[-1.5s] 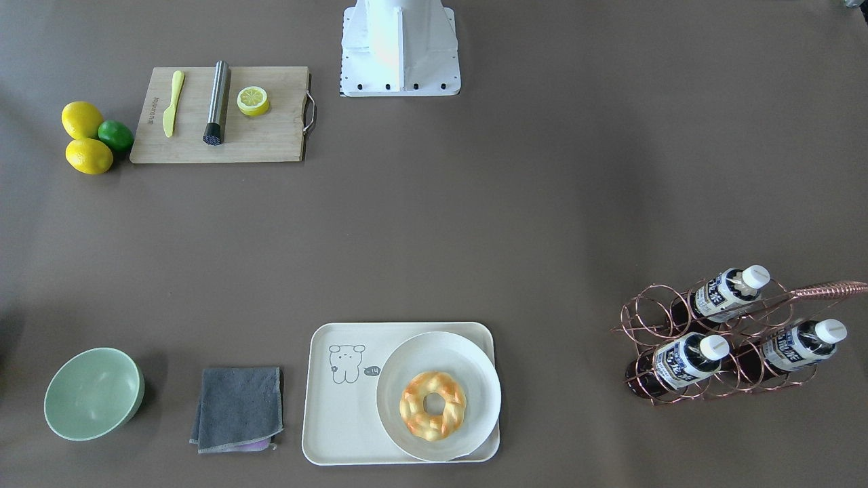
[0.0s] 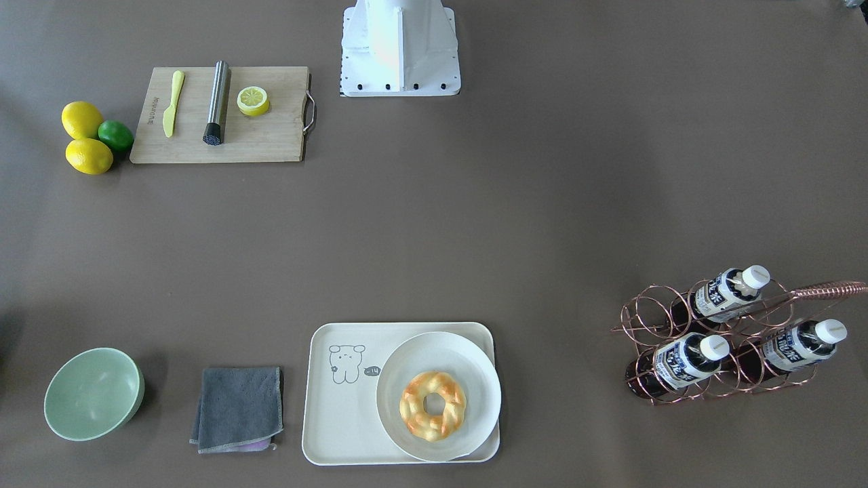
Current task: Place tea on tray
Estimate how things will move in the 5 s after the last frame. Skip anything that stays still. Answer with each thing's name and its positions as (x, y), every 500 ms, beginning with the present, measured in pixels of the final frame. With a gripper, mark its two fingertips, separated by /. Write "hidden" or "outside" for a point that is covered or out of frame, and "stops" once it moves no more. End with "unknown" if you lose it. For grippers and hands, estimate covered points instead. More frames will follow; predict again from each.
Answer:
tea bottle with white cap: (717, 297) (717, 297) (717, 297) (717, 297) (717, 297) (717, 297) (717, 297) (717, 297) (717, 298) (746, 289) (751, 248)
robot's left gripper: outside outside/(836, 222) outside/(821, 217) (834, 239)/(775, 225) (798, 256)/(740, 245) (797, 275)/(742, 266) (782, 278)/(732, 270) (774, 284)/(731, 277) (762, 287)/(740, 284) (802, 282)/(779, 278) (865, 215)/(839, 209)

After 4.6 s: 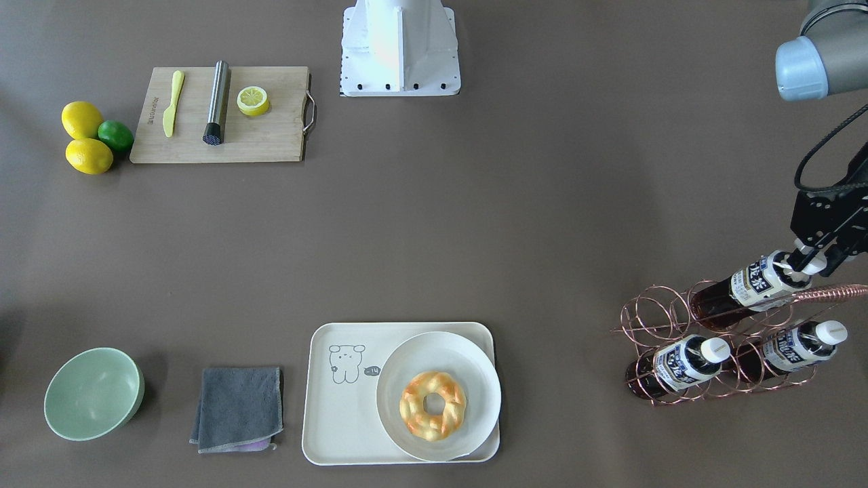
tea bottle with white cap: (751, 287) (751, 240) (703, 204) (578, 187) (453, 171) (410, 169) (403, 174) (397, 179) stops
robot's left gripper: (814, 276)/(791, 271) outside/(843, 194) (790, 177)/(765, 171) (603, 163)/(579, 158) (468, 141)/(447, 136) (394, 137)/(374, 132) (398, 147)/(379, 142) (403, 156)/(385, 151) (418, 159)/(377, 149) (429, 164)/(372, 149) (465, 193)/(406, 174)

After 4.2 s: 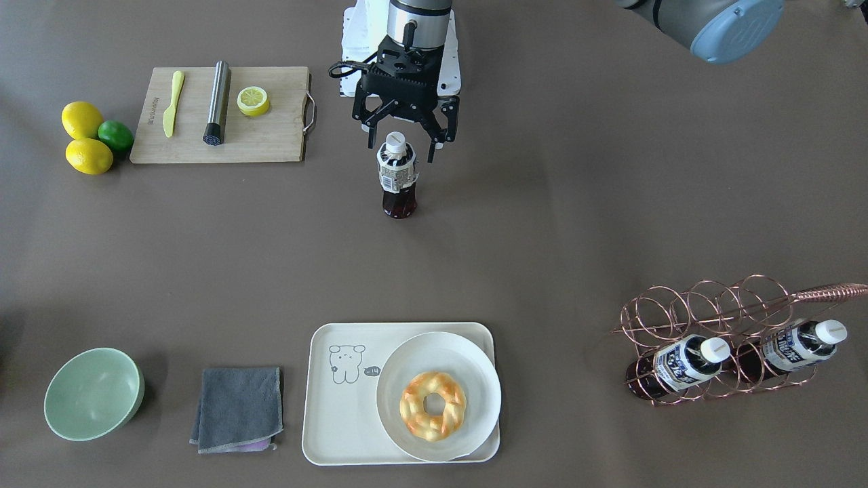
robot's left gripper: (425, 158)/(371, 145) (437, 170)/(378, 155) (497, 209)/(437, 190) (644, 238)/(582, 223) outside/(796, 223) outside outside outside outside outside outside
robot's right gripper: outside outside outside outside outside (118, 225)/(51, 229) (322, 177)/(257, 180) (398, 156)/(338, 161) (419, 155)/(361, 159) stops

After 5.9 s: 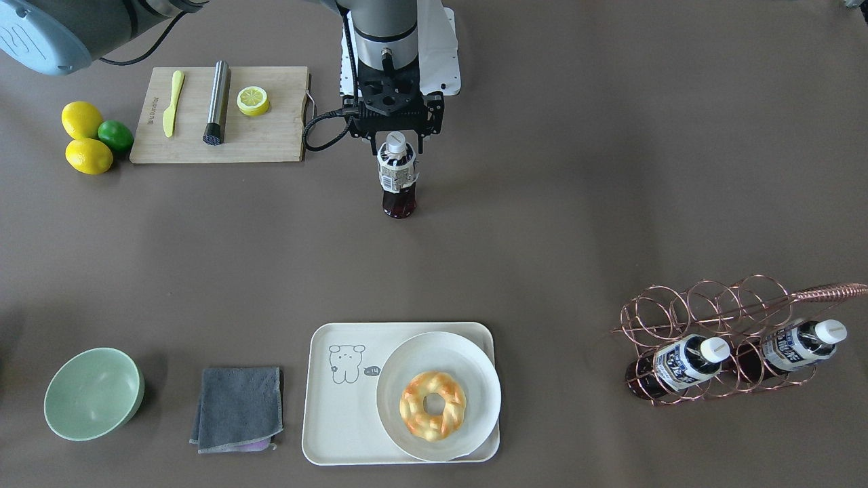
tea bottle with white cap: (397, 178) (387, 178) (377, 179) (364, 207) (342, 299) (331, 364) (332, 382) stops
robot's right gripper: (419, 149)/(377, 152) (410, 148)/(378, 150) (402, 143)/(382, 144) (360, 164)/(337, 165) (317, 263)/(291, 264) (329, 349)/(303, 351) (335, 369)/(311, 371) (336, 370)/(310, 372) (357, 363)/(293, 370) (364, 317)/(290, 323) (221, 272)/(143, 274)

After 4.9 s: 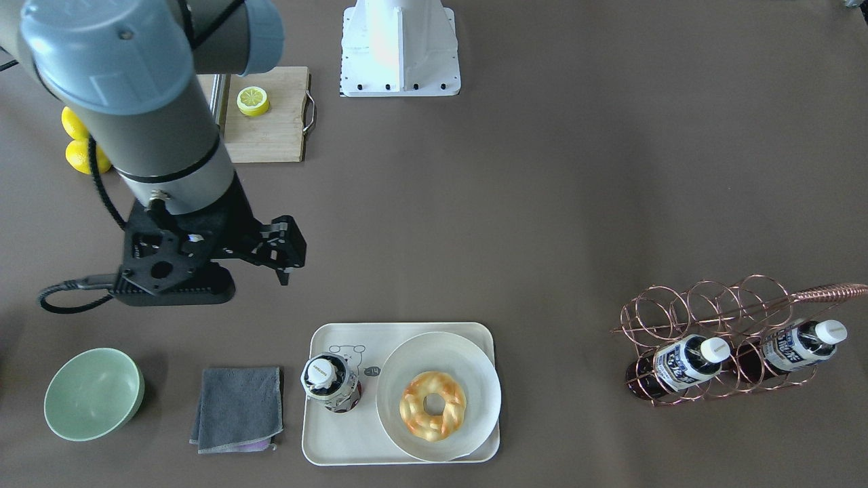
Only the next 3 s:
robot's right gripper: (285, 278)/(209, 281) (69, 246)/outside outside outside outside outside outside

